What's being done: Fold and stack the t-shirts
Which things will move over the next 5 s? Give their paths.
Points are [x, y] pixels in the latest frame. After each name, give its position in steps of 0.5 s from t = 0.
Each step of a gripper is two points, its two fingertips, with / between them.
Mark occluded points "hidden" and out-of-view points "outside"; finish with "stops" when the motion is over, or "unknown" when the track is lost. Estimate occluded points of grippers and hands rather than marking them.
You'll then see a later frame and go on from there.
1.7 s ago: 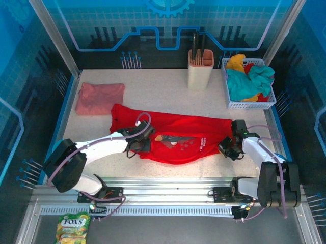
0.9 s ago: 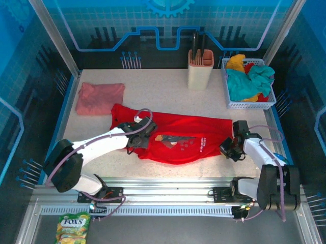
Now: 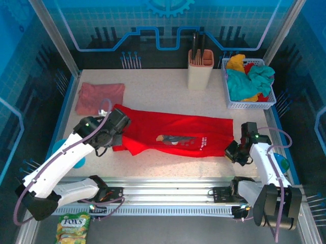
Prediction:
robot's left gripper: [110, 140]/[110, 140] [110, 136]/[110, 136] [113, 127]/[113, 127] [114, 125]/[114, 125] [116, 118]/[117, 118] [115, 110]/[121, 114] [108, 124]/[119, 130] [115, 145]/[124, 146] [114, 146]/[123, 147] [115, 143]/[118, 144] [114, 140]/[114, 140]
robot's right gripper: [229, 157]/[229, 157] [230, 150]/[230, 150] [228, 144]/[228, 145] [229, 138]/[229, 138] [229, 139]/[229, 139] [230, 137]/[231, 138] [227, 125]/[241, 137] [227, 147]/[236, 156] [229, 147]/[232, 150] [231, 148]/[231, 148] [237, 148]/[238, 149]

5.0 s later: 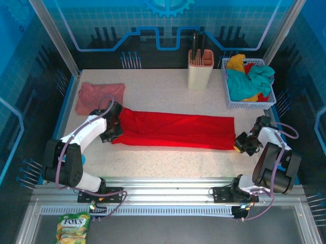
robot's left gripper: [113, 139]/[114, 140] [107, 145]/[114, 147] [111, 125]/[119, 127] [126, 121]/[132, 123] [128, 117]/[131, 119] [129, 117]/[129, 117] [123, 116]/[124, 117] [127, 115]/[136, 117] [138, 136]/[144, 136] [141, 133]/[146, 133] [139, 137]/[146, 136]
robot's right gripper: [237, 148]/[238, 149] [237, 148]/[239, 150] [233, 136]/[245, 150] [228, 132]/[241, 145] [227, 131]/[239, 144] [226, 131]/[239, 144] [226, 131]/[239, 144] [226, 130]/[238, 143] stops

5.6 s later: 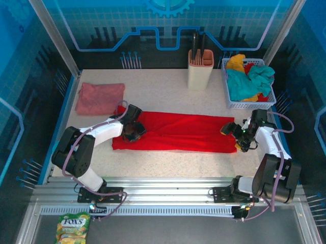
red t-shirt: [172, 131] [172, 131] [172, 131] [172, 131] [172, 131] [172, 131] [172, 131] [172, 131] [176, 127] [180, 123] [179, 122]
robot's left gripper: [140, 137]/[145, 136] [142, 134]/[144, 134] [145, 123]/[145, 123] [150, 120]/[151, 120] [148, 118]/[156, 120] [125, 122]/[138, 124] [130, 140]/[138, 139] [136, 130]/[143, 129] [148, 117]/[154, 117] [160, 101]/[166, 102] [151, 99]/[160, 100]
robot's right gripper: [225, 132]/[236, 145] [224, 133]/[236, 145] [224, 133]/[236, 145] [224, 133]/[235, 145] [221, 133]/[234, 145] [197, 116]/[212, 120] [186, 117]/[201, 117] [200, 126]/[211, 128] [207, 135]/[217, 138] [190, 140]/[200, 143] [190, 133]/[203, 139]

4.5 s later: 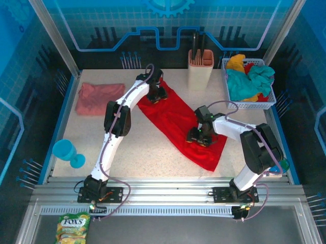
red t-shirt: [180, 123] [179, 122] [179, 122] [181, 120] [183, 116] [183, 116] [183, 116] [183, 116] [182, 116] [181, 117] [173, 123]
robot's left gripper: [160, 101]/[166, 102] [152, 99]/[161, 100] [145, 115]/[155, 115] [154, 107]/[162, 106] [153, 105]/[161, 105] [167, 147]/[174, 148] [187, 165]/[192, 166] [190, 167]/[195, 167] [190, 161]/[191, 161] [181, 159]/[181, 159] [160, 164]/[161, 164]
robot's right gripper: [190, 140]/[200, 143] [189, 134]/[203, 140] [205, 123]/[220, 132] [206, 129]/[221, 138] [206, 129]/[221, 138] [206, 132]/[220, 141] [207, 130]/[220, 140] [208, 130]/[222, 140] [209, 131]/[223, 141] [209, 135]/[223, 145] [201, 146]/[216, 155]

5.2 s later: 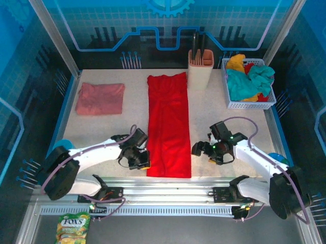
red t-shirt: [169, 126] [167, 129] [167, 129] [167, 129] [167, 129] [167, 129] [167, 129] [167, 129] [167, 128] [167, 121] [167, 114]
robot's left gripper: [148, 170]/[149, 170] [141, 171]/[149, 173] [136, 179]/[142, 180] [140, 180]/[146, 181] [142, 179]/[146, 180] [142, 179]/[145, 180] [141, 179]/[145, 180] [142, 179]/[144, 180] [145, 176]/[145, 176] [148, 159]/[149, 159] [151, 130]/[151, 130]
robot's right gripper: [195, 152]/[209, 159] [190, 167]/[199, 170] [185, 172]/[194, 176] [186, 173]/[194, 176] [185, 173]/[193, 176] [178, 177]/[187, 181] [179, 177]/[187, 180] [181, 177]/[187, 179] [185, 177]/[185, 177] [186, 156]/[186, 156] [183, 130]/[183, 130]

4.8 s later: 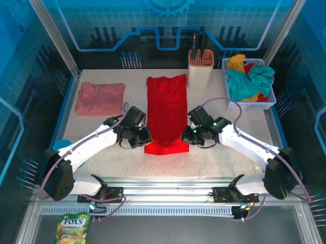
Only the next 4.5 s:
red t-shirt: [167, 116] [167, 111] [167, 109] [167, 109] [167, 108] [167, 108] [167, 108] [167, 108] [167, 108] [167, 111]
robot's left gripper: [150, 144]/[150, 144] [154, 119]/[154, 119] [150, 112]/[151, 112] [152, 112]/[152, 112] [143, 108]/[155, 110] [141, 135]/[148, 136] [146, 137]/[151, 138] [147, 137]/[152, 137] [152, 136]/[154, 136] [154, 135]/[155, 135]
robot's right gripper: [183, 138]/[184, 138] [183, 124]/[183, 124] [182, 113]/[182, 113] [183, 112]/[184, 112] [180, 110]/[193, 119] [183, 134]/[195, 141] [184, 135]/[192, 141] [182, 133]/[189, 138] [181, 130]/[184, 132] [182, 131]/[183, 132]

